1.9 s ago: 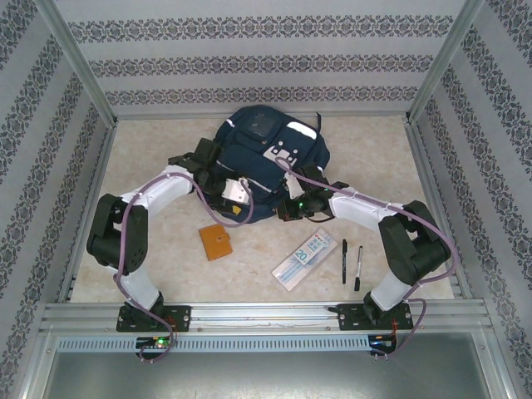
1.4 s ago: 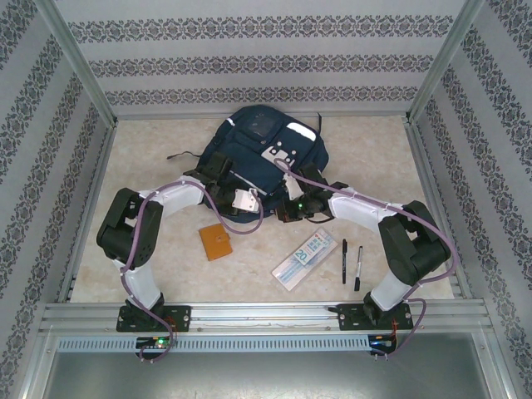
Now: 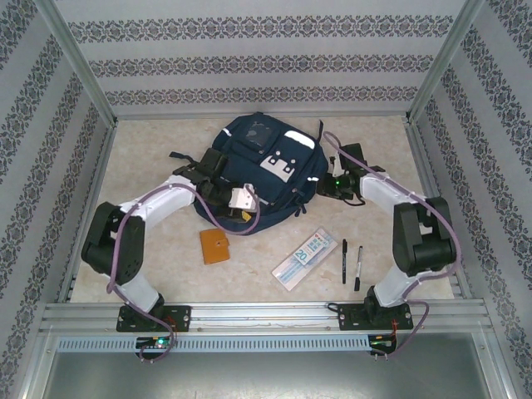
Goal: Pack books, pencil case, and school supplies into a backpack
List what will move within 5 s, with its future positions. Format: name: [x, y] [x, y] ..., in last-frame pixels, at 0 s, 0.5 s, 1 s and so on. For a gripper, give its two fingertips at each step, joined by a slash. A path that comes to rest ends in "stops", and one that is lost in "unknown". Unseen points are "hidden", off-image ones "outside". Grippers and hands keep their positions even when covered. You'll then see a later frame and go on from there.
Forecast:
left gripper: [249, 220]/[254, 209] [242, 207]/[249, 194] [258, 207]/[266, 195] [275, 212]/[282, 203] [271, 211]/[278, 204] [270, 206]/[276, 200] [269, 200]/[274, 195] [269, 196]/[273, 191] [271, 194]/[275, 189] [275, 191]/[278, 185] [280, 185]/[282, 179]
right gripper: [317, 189]/[317, 184] [300, 196]/[299, 183] [310, 187]/[310, 170] [324, 177]/[324, 159] [314, 181]/[314, 164] [308, 187]/[306, 173] [303, 194]/[299, 183] [303, 195]/[298, 185] [298, 203]/[293, 194] [294, 207]/[289, 199] [295, 200]/[292, 194]

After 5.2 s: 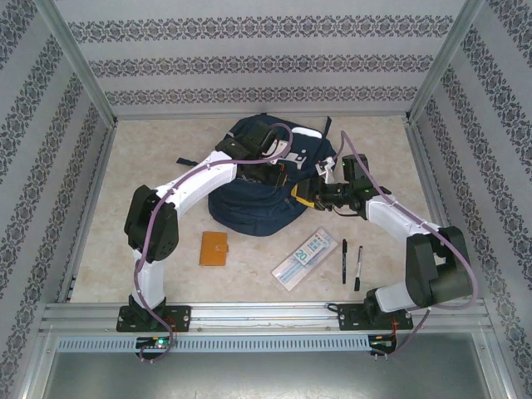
navy blue backpack: [269, 174] [268, 172] [266, 170] [260, 166] [255, 166] [252, 166] [256, 166] [264, 166] [276, 165] stops
left gripper: [283, 183]/[284, 177] [283, 182]/[284, 176] [280, 184]/[282, 176] [272, 196]/[272, 182] [276, 207]/[274, 194] [271, 206]/[271, 198] [263, 209]/[262, 202] [258, 215]/[257, 205] [270, 219]/[271, 207] [282, 214]/[288, 202] [280, 217]/[284, 204]
right gripper: [295, 197]/[293, 192] [293, 191]/[290, 186] [288, 185]/[285, 180] [276, 184]/[273, 180] [274, 186]/[271, 182] [274, 188]/[273, 183] [278, 186]/[277, 182] [287, 183]/[286, 180] [307, 178]/[305, 175] stops

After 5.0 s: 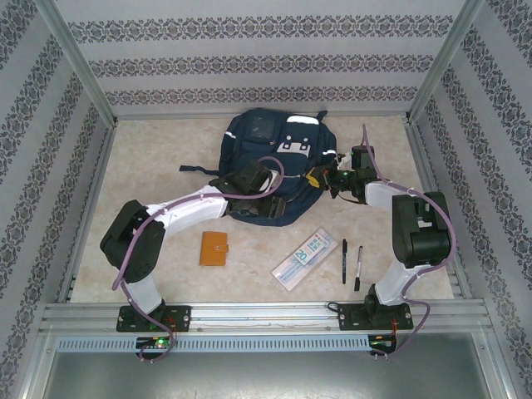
navy blue backpack: [277, 165] [278, 165] [280, 165] [282, 165] [282, 165] [282, 165] [284, 166] [287, 166] [292, 169] [296, 172] [298, 172]
left gripper: [280, 217]/[284, 204] [283, 214]/[287, 202] [285, 213]/[288, 202] [286, 212]/[289, 203] [283, 213]/[286, 204] [282, 214]/[287, 205] [287, 214]/[291, 205] [266, 209]/[270, 202] [268, 213]/[271, 207] [278, 221]/[282, 214] [268, 222]/[273, 215]
right gripper: [308, 178]/[306, 175] [308, 178]/[306, 175] [308, 177]/[306, 174] [308, 177]/[307, 174] [312, 183]/[310, 173] [314, 191]/[310, 177] [305, 196]/[302, 189] [305, 194]/[304, 190] [310, 200]/[307, 191] [312, 205]/[308, 194] [313, 203]/[311, 198]

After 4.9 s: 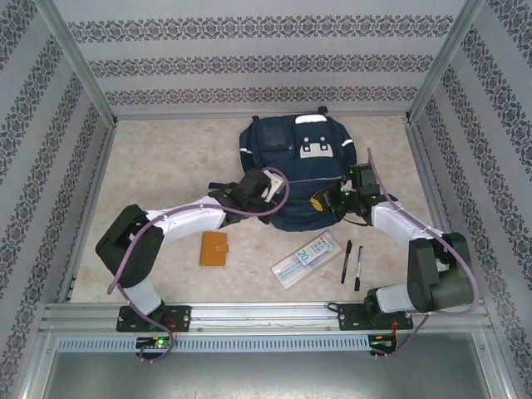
small orange notebook: [214, 249] [214, 249] [214, 249] [214, 249] [214, 249] [214, 249] [214, 249] [215, 248] [221, 246] [234, 239] [245, 232]
left gripper: [268, 221]/[272, 214] [272, 225]/[276, 218] [269, 217]/[273, 210] [264, 206]/[267, 200] [263, 199]/[266, 194] [243, 198]/[248, 186] [229, 221]/[231, 204] [218, 250]/[218, 236] [218, 252]/[218, 243] [228, 246]/[227, 240] [238, 240]/[238, 235]
right gripper: [312, 202]/[310, 199] [319, 207]/[313, 193] [316, 206]/[311, 194] [310, 203]/[307, 197] [308, 199]/[306, 195] [306, 203]/[300, 195] [312, 218]/[303, 206] [296, 231]/[298, 215] [279, 237]/[278, 222] [270, 239]/[263, 223] [261, 237]/[255, 222]

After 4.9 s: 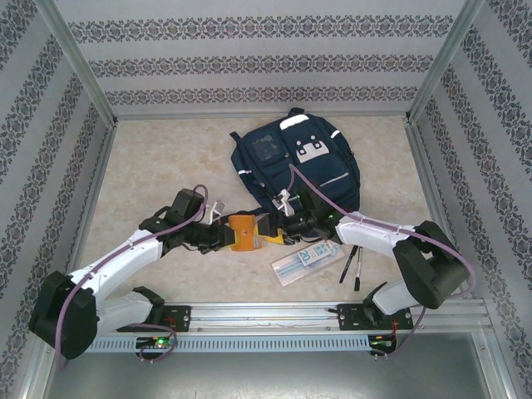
navy blue backpack: [297, 174] [297, 174] [297, 174] [297, 174] [296, 175] [295, 178] [294, 182] [294, 183] stops
small orange notebook: [244, 233] [253, 229] [300, 199] [348, 205] [370, 209] [354, 212] [338, 214] [328, 208] [321, 196] [316, 187] hidden
left gripper: [237, 240]/[236, 235] [244, 238]/[244, 232] [263, 215]/[263, 209] [292, 216]/[297, 209] [308, 208]/[315, 201] [304, 189]/[310, 182] [301, 169]/[305, 163] [299, 161]/[303, 155] stops
right gripper: [263, 239]/[256, 221] [255, 231]/[252, 224] [303, 199]/[303, 194] [351, 206]/[350, 201] [374, 211]/[372, 207] [358, 212]/[356, 209] [342, 214]/[340, 210] [332, 208]/[330, 204] [326, 196]/[324, 193] [318, 186]/[316, 183] [301, 181]/[301, 177]

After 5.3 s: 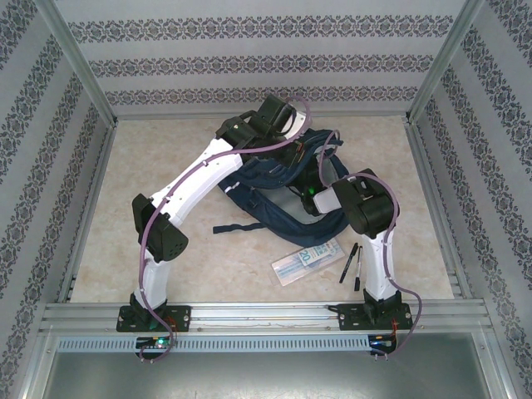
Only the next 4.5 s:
navy blue backpack: [288, 184] [291, 185] [290, 182] [288, 180] [287, 180] [287, 180] [285, 180] [283, 180] [281, 180] [267, 177]
left gripper: [297, 160]/[301, 154] [298, 159]/[302, 153] [294, 157]/[298, 151] [291, 155]/[295, 149] [287, 155]/[291, 149] [286, 156]/[290, 150] [286, 157]/[290, 151] [286, 159]/[291, 153] [280, 161]/[284, 155] [254, 160]/[258, 154]
right gripper: [291, 178]/[292, 173] [293, 175]/[293, 170] [291, 175]/[291, 170] [288, 175]/[288, 170] [288, 175]/[288, 170] [288, 175]/[288, 169] [284, 178]/[283, 170] [281, 184]/[280, 173] [299, 200]/[294, 188] [316, 234]/[307, 223]

